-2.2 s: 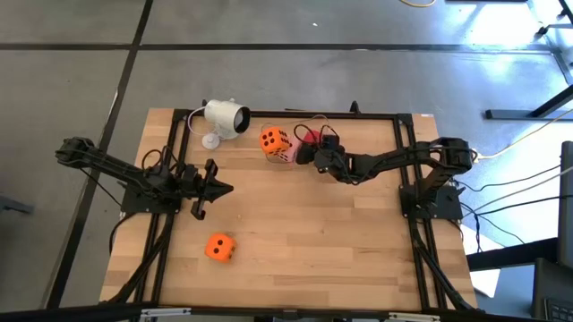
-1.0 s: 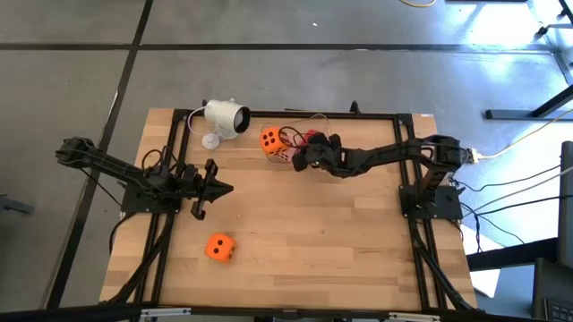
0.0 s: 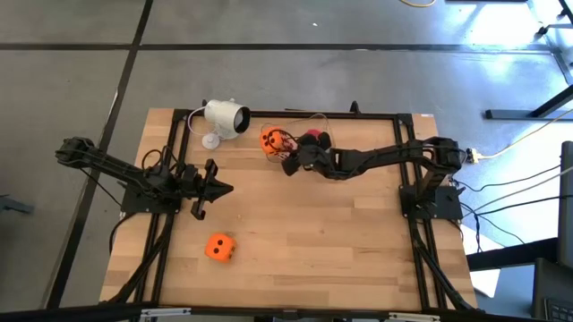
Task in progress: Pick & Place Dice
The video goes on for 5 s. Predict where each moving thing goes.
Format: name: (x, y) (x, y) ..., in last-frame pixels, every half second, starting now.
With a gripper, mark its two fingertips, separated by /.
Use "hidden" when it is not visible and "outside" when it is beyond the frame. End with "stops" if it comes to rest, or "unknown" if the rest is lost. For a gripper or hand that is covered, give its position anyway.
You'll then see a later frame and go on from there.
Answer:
robot's right gripper: (288, 146)/(297, 140) (288, 151)/(296, 144) (286, 141)/(296, 137) (278, 138)/(288, 135) (270, 138)/(281, 135) (276, 151)/(286, 143) (276, 187)/(282, 174) (260, 216)/(263, 202) (238, 219)/(239, 205) stops

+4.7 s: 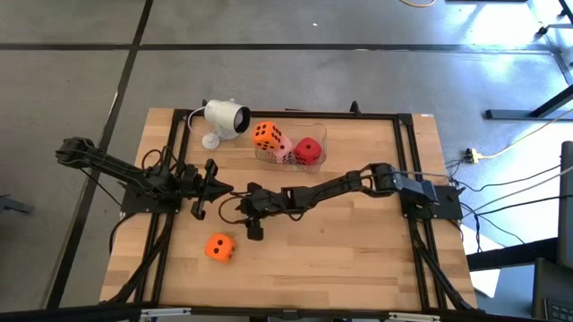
robot's right gripper: (235, 220)/(235, 209) (238, 223)/(239, 212) (239, 222)/(240, 212) (238, 220)/(239, 217) (238, 213)/(238, 210) (259, 178)/(260, 175) (281, 152)/(282, 150) (296, 150)/(298, 144) (295, 149)/(298, 144) (292, 153)/(296, 148) (265, 168)/(267, 161)

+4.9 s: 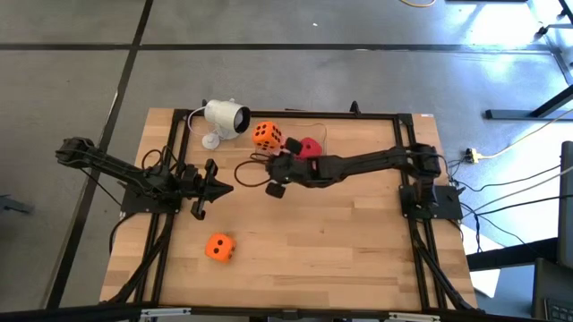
robot's left gripper: (233, 188)/(233, 188) (233, 188)/(233, 188) (233, 188)/(233, 188) (233, 188)/(233, 188) (233, 188)/(233, 188) (233, 188)/(233, 188) (233, 188)/(233, 188) (238, 186)/(238, 186) (252, 181)/(252, 181) (257, 182)/(257, 182) (255, 195)/(255, 195)
robot's right gripper: (269, 164)/(272, 158) (271, 180)/(271, 173) (321, 186)/(320, 179) (344, 187)/(343, 180) (354, 186)/(354, 178) stops

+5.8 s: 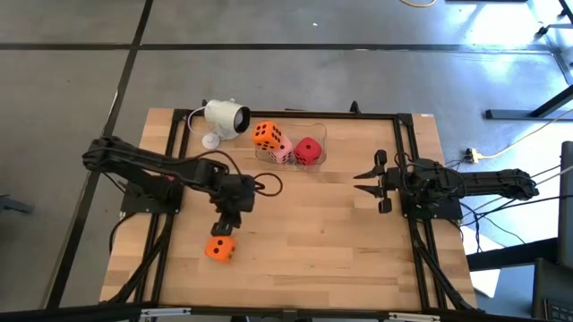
orange die: (220, 247) (220, 247) (220, 247) (220, 247) (220, 248) (219, 254) (234, 244) (255, 221) (276, 184) (297, 148) (297, 149)
robot's left gripper: (239, 224)/(238, 228) (230, 226)/(227, 236) (228, 227)/(224, 238) (223, 227)/(219, 238) (226, 233)/(222, 245) (223, 247)/(220, 254) (234, 247)/(232, 250) (262, 217)/(261, 221) (287, 168)/(288, 173) (296, 149)/(298, 153) (296, 150)/(299, 156)

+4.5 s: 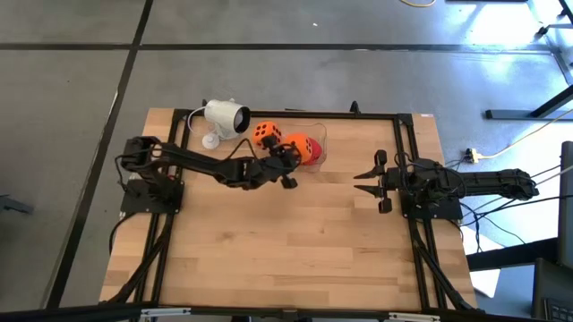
robot's left gripper: (296, 149)/(298, 153) (296, 150)/(299, 156) (290, 145)/(294, 153) (291, 147)/(295, 156) (293, 153)/(297, 163) (294, 164)/(297, 173) (298, 194)/(300, 205) (290, 216)/(290, 220) (259, 192)/(259, 192) (228, 187)/(228, 187) (217, 187)/(217, 187)

